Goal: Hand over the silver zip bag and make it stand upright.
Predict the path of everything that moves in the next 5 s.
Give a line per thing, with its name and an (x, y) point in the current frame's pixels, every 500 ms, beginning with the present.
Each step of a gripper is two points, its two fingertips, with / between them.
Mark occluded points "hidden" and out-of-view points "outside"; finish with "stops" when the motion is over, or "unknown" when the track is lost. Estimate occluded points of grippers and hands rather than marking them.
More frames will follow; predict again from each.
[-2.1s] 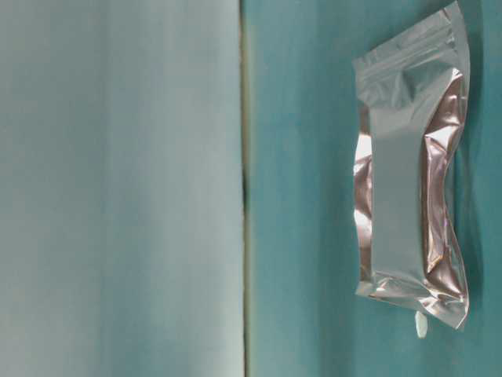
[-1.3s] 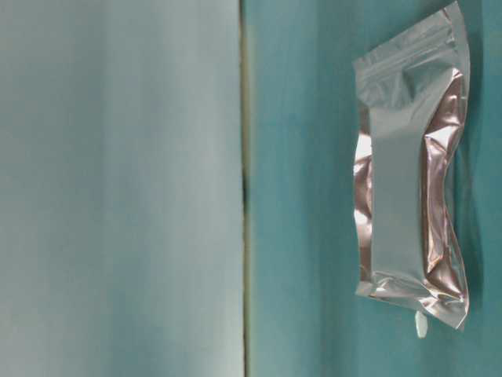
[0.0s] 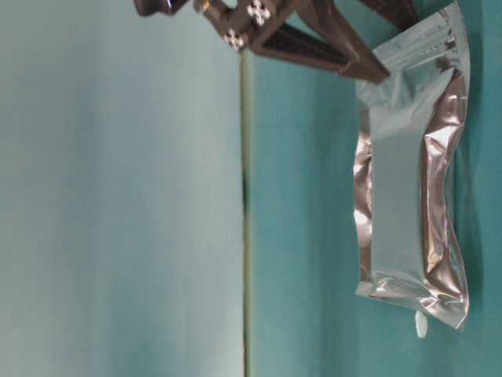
silver zip bag: (410, 174) (410, 174) (410, 174) (410, 174) (409, 175) (409, 176) (404, 179) (384, 192) (330, 184) (277, 176) (237, 172)
left gripper: (387, 77)/(420, 31) (389, 123)/(415, 68) (390, 124)/(415, 70) (405, 109)/(416, 76) (420, 102)/(421, 96) (420, 101)/(421, 97) (409, 103)/(411, 99) (362, 114)/(364, 110) (295, 127)/(295, 123) (227, 140)/(226, 137) (176, 153)/(174, 149)

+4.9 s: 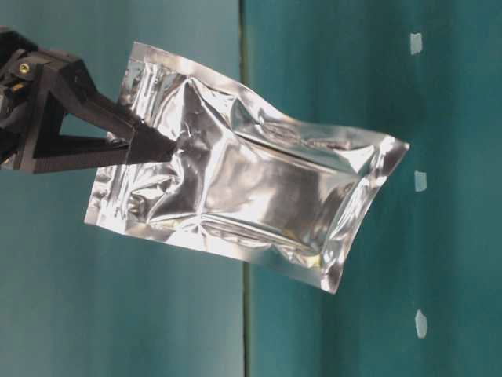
silver zip bag: (235, 170) (243, 176) (251, 182) (262, 178) (274, 174) (276, 174) (277, 175) (289, 170) (290, 172) (288, 172) (281, 172)
left gripper: (175, 150)/(173, 147) (179, 161)/(178, 158) (183, 173)/(182, 169) (200, 169)/(199, 166) (217, 164)/(215, 163) (223, 165)/(222, 163) (228, 167)/(226, 165) (248, 163)/(246, 161) (251, 164)/(249, 162) (248, 165)/(246, 163) (237, 165)/(235, 162)
right gripper: outside outside outside outside outside outside outside (334, 373)/(308, 363) (347, 287)/(313, 280) (350, 226)/(318, 226) (349, 206)/(318, 208)

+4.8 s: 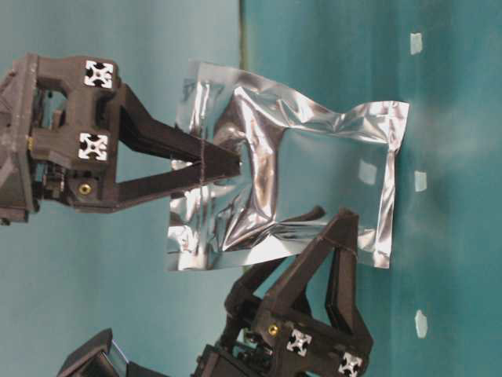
left gripper: (240, 165)/(238, 163) (231, 164)/(230, 162) (231, 165)/(230, 162) (230, 164)/(228, 162) (230, 164)/(228, 162) (218, 166)/(210, 164) (199, 168)/(181, 169) (160, 161)/(146, 160) (83, 134)/(84, 121) (45, 76)/(41, 48) outside
right gripper: (349, 210)/(318, 212) (348, 198)/(318, 201) (365, 180)/(332, 185) (362, 170)/(343, 174) (359, 167)/(349, 170) stops

